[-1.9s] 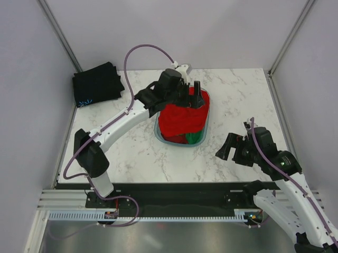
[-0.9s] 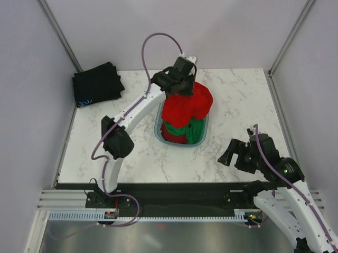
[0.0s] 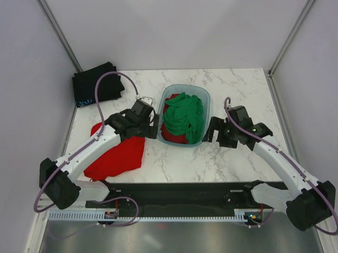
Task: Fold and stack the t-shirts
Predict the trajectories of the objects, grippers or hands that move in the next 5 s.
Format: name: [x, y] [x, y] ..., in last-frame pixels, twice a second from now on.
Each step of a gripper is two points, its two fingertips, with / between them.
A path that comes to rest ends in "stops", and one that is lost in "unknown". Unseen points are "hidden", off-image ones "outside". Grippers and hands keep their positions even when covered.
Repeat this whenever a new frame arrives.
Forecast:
bright red t-shirt: [116, 151] [116, 151] [116, 151] [116, 151] [116, 151] [116, 151] [116, 151] [119, 150] [132, 144] [158, 135] [181, 126]
blue plastic bin: [183, 115] [198, 106] [221, 92] [238, 86] [245, 86] [254, 85] [264, 85] stops
green t-shirt: [185, 117] [199, 108] [221, 94] [240, 87] [247, 85] [255, 85] [265, 86] stops
dark red t-shirt: [178, 121] [194, 112] [217, 98] [235, 90] [241, 89] [250, 90] [260, 91] stops
robot's left gripper: [135, 130]/[154, 132] [116, 139]/[136, 138] [113, 139]/[132, 137] [117, 140]/[135, 139] [117, 140]/[135, 139] [117, 140]/[135, 139] [115, 141]/[133, 140] [108, 142]/[125, 139] stops
robot's right gripper: [203, 140]/[219, 144] [200, 137]/[209, 139] [234, 117]/[235, 117] [263, 86]/[280, 88] [196, 85]/[212, 88] [218, 91]/[232, 95] [205, 91]/[221, 93] [133, 144]/[146, 141] [166, 131]/[167, 131] [183, 124]/[199, 123] [141, 142]/[156, 134]

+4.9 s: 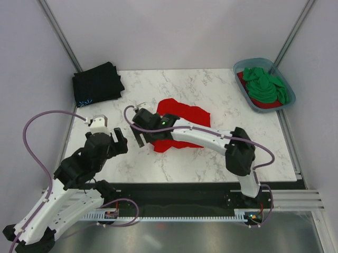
bright red t-shirt: [181, 126] [181, 126] [180, 126] [179, 126] [190, 137] [191, 138] [191, 138] [192, 137] [198, 137] [203, 139] [202, 139]
robot's left gripper: [109, 142]/[126, 139] [106, 142]/[123, 139] [106, 142]/[123, 139] [104, 142]/[121, 138] [111, 142]/[128, 140] [115, 144]/[132, 142] [114, 143]/[131, 141] [114, 143]/[131, 141] [115, 143]/[132, 141] [134, 146]/[148, 145] [161, 158]/[172, 160]
robot's right gripper: [142, 141]/[158, 133] [154, 136]/[166, 126] [161, 130]/[161, 130] [195, 95]/[195, 95] [220, 138]/[240, 139] [197, 154]/[213, 153] [200, 150]/[210, 149] [207, 148]/[208, 148] [236, 120]/[236, 120] [264, 125]/[264, 125] [257, 134]/[257, 134]

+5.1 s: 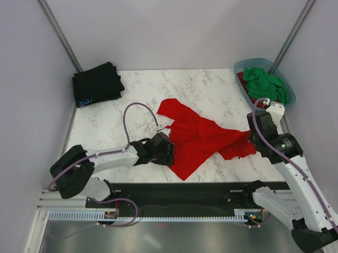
bright red t-shirt: [202, 139] [206, 134] [202, 118] [193, 112] [195, 126] [188, 133] [183, 129] [183, 129] [183, 129] [181, 128] [177, 125]
robot's left gripper: [163, 160]/[174, 162] [171, 155]/[171, 155] [143, 89]/[143, 89] [91, 55]/[91, 55] [42, 54]/[42, 54] [131, 66]/[131, 66] [122, 93]/[136, 92] [135, 139]/[148, 136] [149, 146]/[158, 143] [152, 145]/[152, 145] [122, 142]/[129, 136]
robot's right gripper: [257, 134]/[257, 134] [257, 132]/[257, 132] [275, 94]/[275, 94] [330, 72]/[330, 72] outside [210, 33]/[210, 33] [205, 74]/[223, 72] [213, 103]/[228, 103] [211, 109]/[220, 111] [214, 112]/[214, 112] [223, 84]/[231, 86]

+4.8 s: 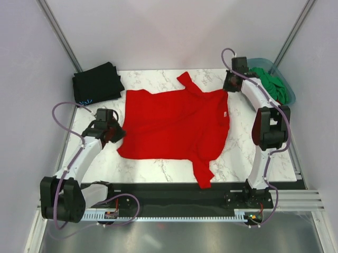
bright red t-shirt: [178, 126] [175, 123] [174, 121] [174, 121] [174, 121] [179, 121] [183, 127] [182, 133] stops
robot's left gripper: [126, 135]/[126, 135] [122, 148]/[132, 140] [127, 154]/[136, 147] [125, 162]/[135, 153] [124, 157]/[125, 156] [120, 142]/[120, 142] [126, 153]/[126, 153] [115, 147]/[126, 138] [109, 141]/[121, 135] stops
robot's right gripper: [226, 90]/[226, 90] [216, 98]/[226, 99] [216, 146]/[225, 149] [210, 146]/[217, 149] [211, 145]/[211, 145] [231, 138]/[231, 138] [235, 151]/[235, 151] [224, 132]/[239, 140] [174, 87]/[189, 89] [173, 83]/[186, 84] [180, 85]/[187, 86]

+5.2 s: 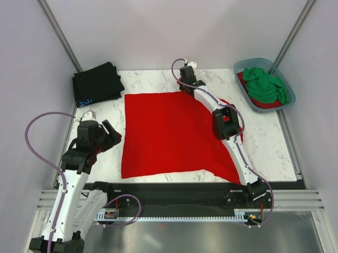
bright red t-shirt: [182, 133] [182, 133] [182, 133] [182, 133] [182, 133] [182, 133] [182, 133] [183, 132] [183, 131] [183, 131] [184, 123]
robot's left gripper: [109, 141]/[120, 135] [109, 142]/[120, 135] [109, 142]/[120, 135] [109, 142]/[120, 135] [109, 142]/[120, 136] [115, 140]/[124, 134] [133, 110]/[140, 105] [133, 112]/[138, 109] [132, 113]/[140, 108] [127, 128]/[138, 122] [137, 140]/[147, 135]
robot's right gripper: [184, 86]/[184, 86] [200, 68]/[212, 70] [201, 73]/[215, 76] [195, 86]/[201, 86] [215, 81]/[218, 81] [184, 96]/[188, 96] [187, 98]/[191, 98] [206, 83]/[212, 83] [210, 68]/[222, 70] [211, 116]/[225, 122] [204, 121]/[219, 126]

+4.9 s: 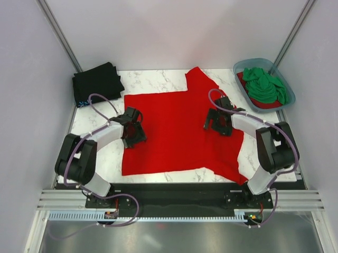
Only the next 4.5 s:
bright red t-shirt: [183, 130] [186, 111] [185, 111] [185, 111] [185, 111] [185, 111] [182, 113] [179, 120] [178, 114] [178, 111]
robot's left gripper: [134, 147]/[145, 142] [140, 117]/[149, 112] [127, 143]/[138, 137] [126, 153]/[137, 146] [127, 146]/[136, 139] [132, 136]/[132, 136] [126, 135]/[126, 135] [123, 150]/[123, 150] [121, 143]/[121, 143] [120, 134]/[120, 134]
robot's right gripper: [206, 129]/[221, 134] [203, 102]/[217, 106] [228, 130]/[245, 137] [226, 142]/[240, 148] [229, 142]/[229, 142] [226, 143]/[226, 143] [233, 136]/[233, 136] [232, 152]/[232, 152] [230, 126]/[230, 126] [225, 110]/[225, 110]

